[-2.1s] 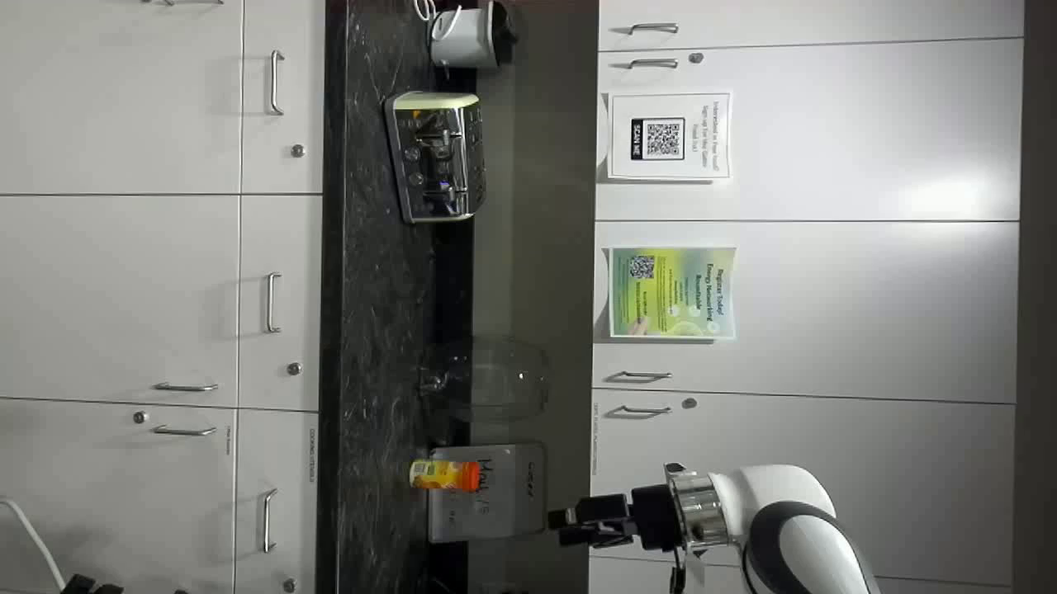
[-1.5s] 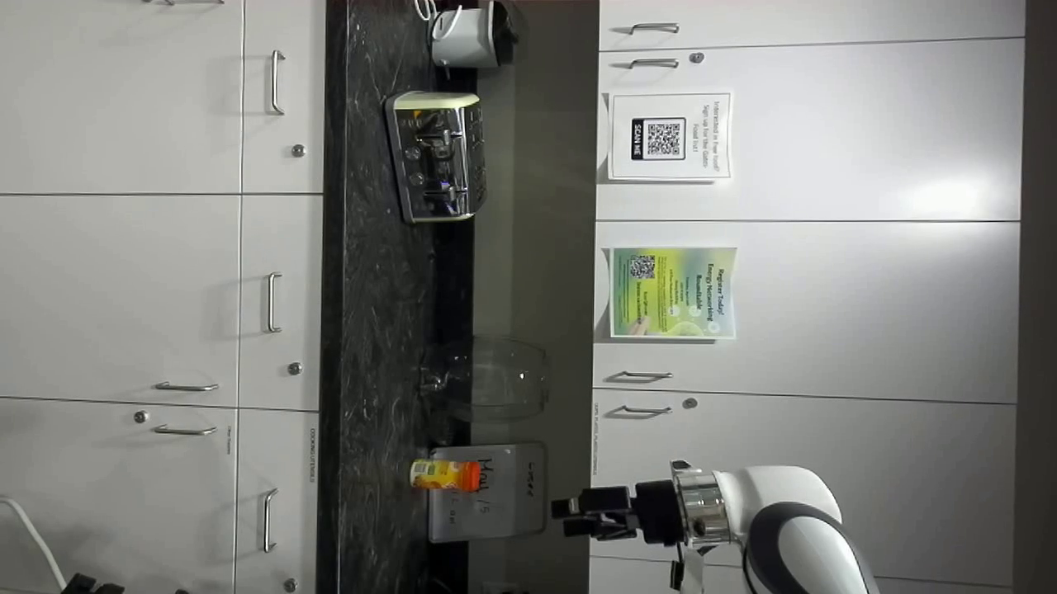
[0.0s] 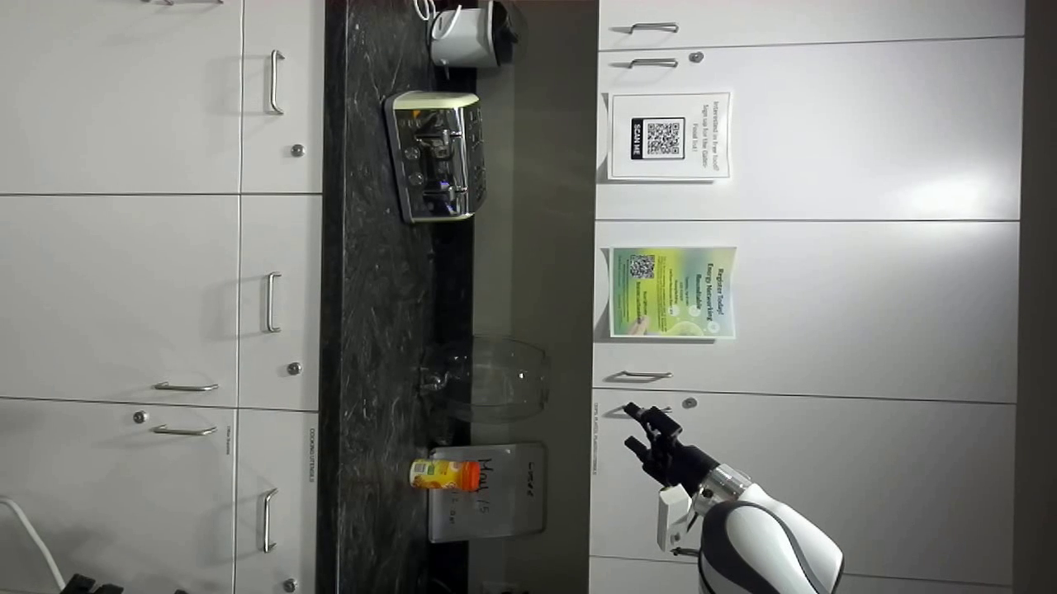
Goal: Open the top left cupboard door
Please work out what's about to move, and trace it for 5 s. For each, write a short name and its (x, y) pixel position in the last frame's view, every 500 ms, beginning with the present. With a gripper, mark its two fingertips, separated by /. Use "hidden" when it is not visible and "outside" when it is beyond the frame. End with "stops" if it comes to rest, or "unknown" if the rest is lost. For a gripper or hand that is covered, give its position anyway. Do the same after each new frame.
gripper: (629, 439)/(628, 409) (639, 433)/(639, 402) (649, 413)/(654, 381) (657, 410)/(662, 378) (658, 414)/(661, 382) (657, 413)/(660, 381) (651, 402)/(654, 370) (654, 397)/(657, 365) (650, 392)/(653, 360) (653, 388)/(656, 357) (652, 377)/(653, 364)

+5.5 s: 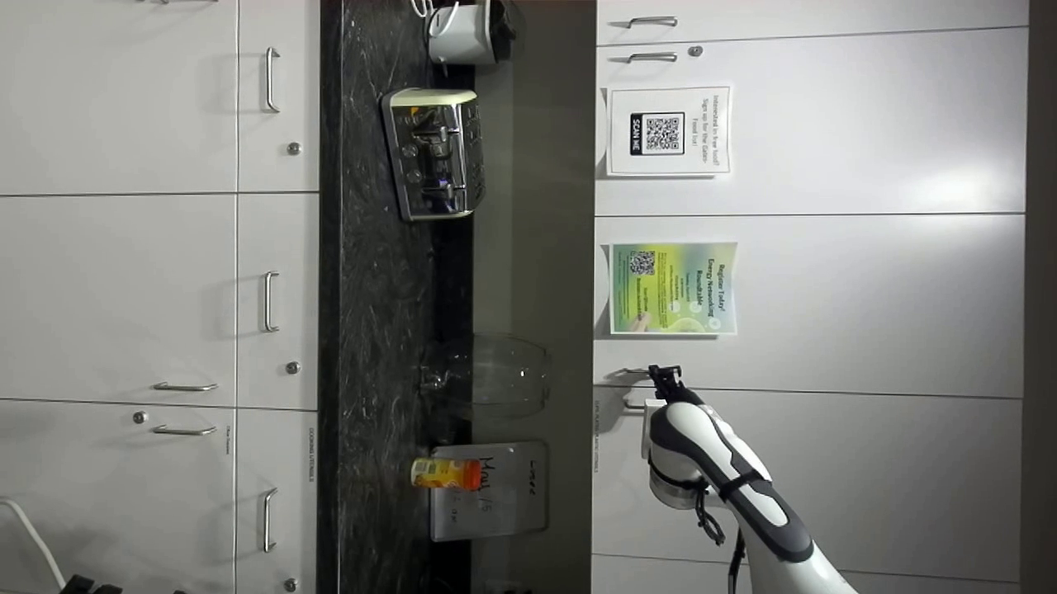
white cupboard door with green poster: (809, 304) (814, 304) (820, 305) (827, 304) (836, 300) (837, 299) (837, 298) (839, 291) (846, 264) (848, 214) (846, 183)
gripper: (653, 373)/(653, 370) (655, 373)/(655, 370) (657, 372)/(657, 369) (663, 368)/(663, 365) (673, 350)/(673, 346) (674, 349)/(675, 334) (674, 350)/(674, 320) (675, 349)/(674, 319) (648, 316)/(647, 288) (656, 338)/(647, 309) (661, 378)/(654, 342)

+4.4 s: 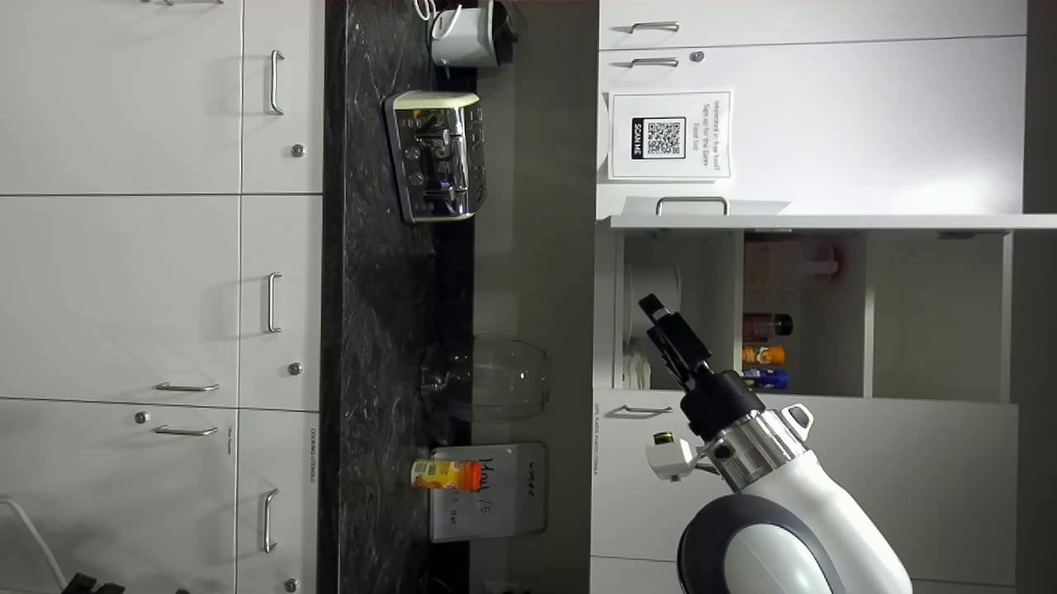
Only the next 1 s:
white cupboard door with green poster: (849, 223) (846, 182) (846, 188)
gripper: (653, 328)/(646, 301) (657, 373)/(649, 339) (669, 386)/(664, 349)

